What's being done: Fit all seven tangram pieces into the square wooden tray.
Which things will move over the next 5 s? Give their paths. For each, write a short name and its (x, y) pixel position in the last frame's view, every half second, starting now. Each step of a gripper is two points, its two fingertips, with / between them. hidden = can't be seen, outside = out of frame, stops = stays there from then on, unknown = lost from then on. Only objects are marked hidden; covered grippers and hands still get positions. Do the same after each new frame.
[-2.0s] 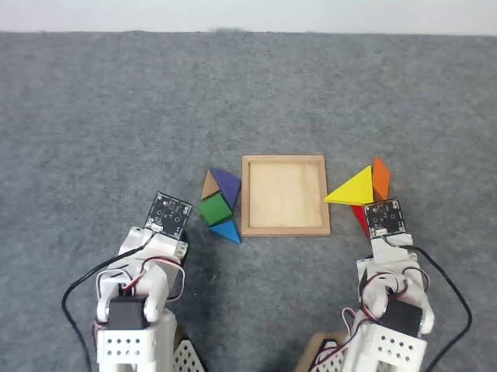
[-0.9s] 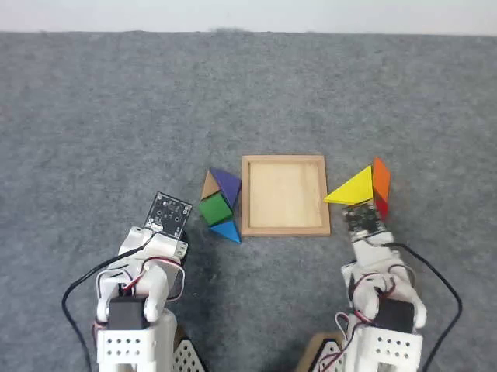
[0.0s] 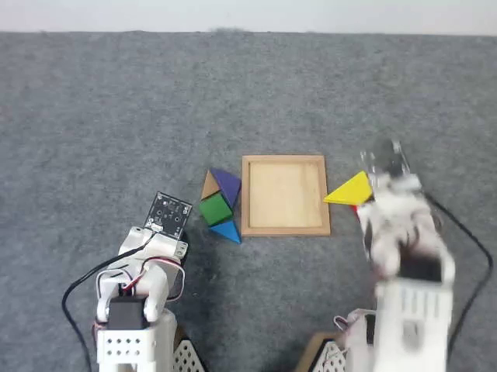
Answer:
yellow large triangle: (356, 191) (356, 191) (365, 197) (372, 205) (375, 224) (374, 237) (373, 241) (372, 245) (367, 247) (366, 247) (381, 244)
red large triangle: (370, 215) (370, 215) (353, 220) (344, 223) (343, 224) (342, 223) (342, 223) stops
right gripper: (374, 208)/(381, 206) (349, 184)/(363, 183) (354, 195)/(370, 195) (363, 200)/(380, 201) (369, 212)/(385, 213) (371, 221)/(386, 222) (374, 223)/(388, 225) (377, 226)/(390, 227) (369, 218)/(385, 220) (355, 241)/(375, 239) (363, 243)/(388, 242)

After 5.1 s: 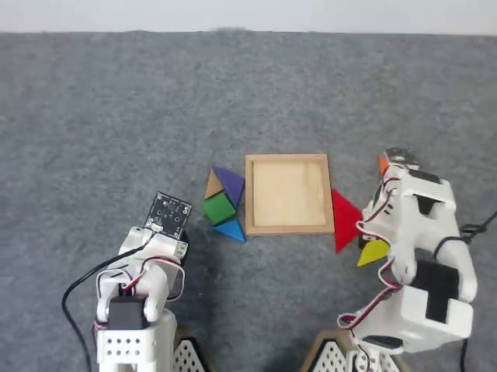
yellow large triangle: (385, 243) (363, 220) (314, 197) (269, 187) (265, 190) (264, 193) stops
right gripper: (366, 242)/(391, 241) (349, 219)/(373, 217) (303, 198)/(326, 193) (258, 191)/(280, 184) (253, 195)/(276, 186) (252, 197)/(274, 187) (252, 198)/(275, 188) (258, 193)/(277, 185) (263, 206)/(274, 202) (266, 203)/(276, 199) (309, 200)/(319, 197)

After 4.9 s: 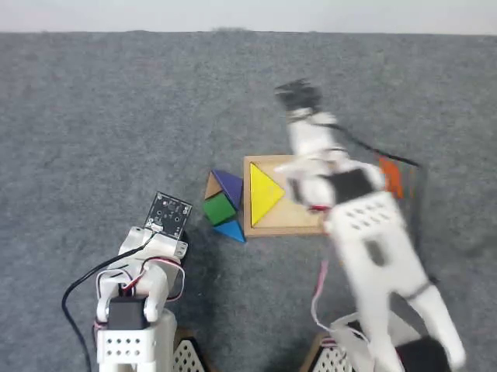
red large triangle: hidden (345, 219) (350, 220) (354, 221) (360, 222) (360, 221) (356, 222) (347, 208) (335, 182) (297, 169) (289, 165)
right gripper: (303, 196)/(312, 193) (335, 217)/(344, 215) (340, 220)/(350, 219) (347, 222)/(356, 221) (355, 216)/(367, 215) (349, 220)/(369, 218) (342, 224)/(364, 221) (335, 212)/(355, 206) (325, 189)/(345, 182) (291, 177)/(303, 163) (286, 174)/(294, 156)

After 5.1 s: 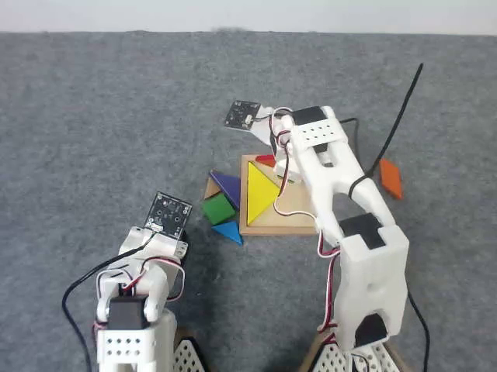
red large triangle: (289, 165) (289, 168) (284, 174) (283, 177) (283, 175) stops
right gripper: (287, 174)/(294, 156) (289, 174)/(294, 157) (287, 183)/(292, 164) (277, 187)/(283, 166) (287, 190)/(295, 174) (297, 193)/(307, 182) (322, 191)/(334, 183) (351, 188)/(365, 183) (380, 184)/(396, 183) (380, 177)/(400, 175) (381, 176)/(399, 174)

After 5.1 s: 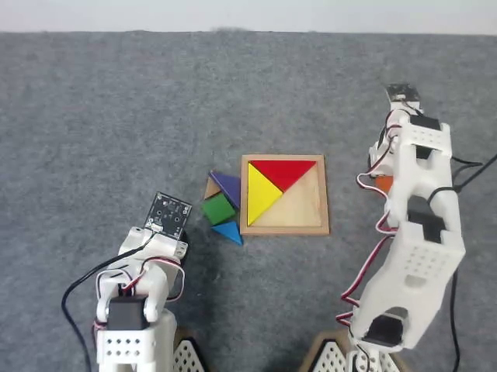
orange parallelogram: (389, 184) (337, 193) (306, 199) (307, 199) (309, 204) (309, 204) (312, 205) (313, 205) (294, 206) stops
right gripper: (381, 176)/(398, 174) (327, 185)/(345, 183) (295, 191)/(312, 188) (295, 192)/(313, 189) (295, 192)/(316, 187) (298, 202)/(317, 197) (306, 205)/(321, 201) (308, 205)/(323, 202) (287, 211)/(302, 205) (283, 210)/(298, 204) (302, 209)/(313, 205)

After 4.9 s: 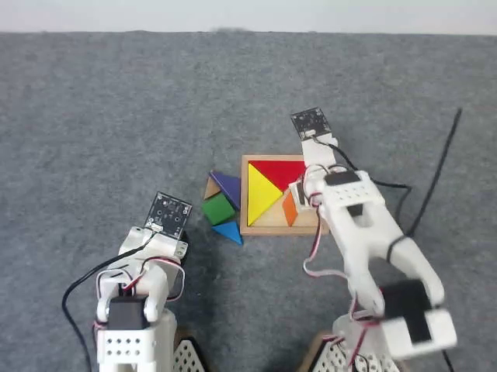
orange parallelogram: (290, 207) (293, 208) (292, 208) (290, 207) (288, 206) (287, 204) (282, 207) (275, 216) stops
right gripper: (304, 207)/(316, 203) (294, 218)/(303, 214) (288, 222)/(297, 218) (287, 221)/(295, 217) (286, 218)/(293, 215) (289, 210)/(297, 206) (286, 212)/(293, 207) (277, 226)/(284, 220) (288, 230)/(295, 225) (331, 244)/(339, 241) (351, 254)/(359, 252)

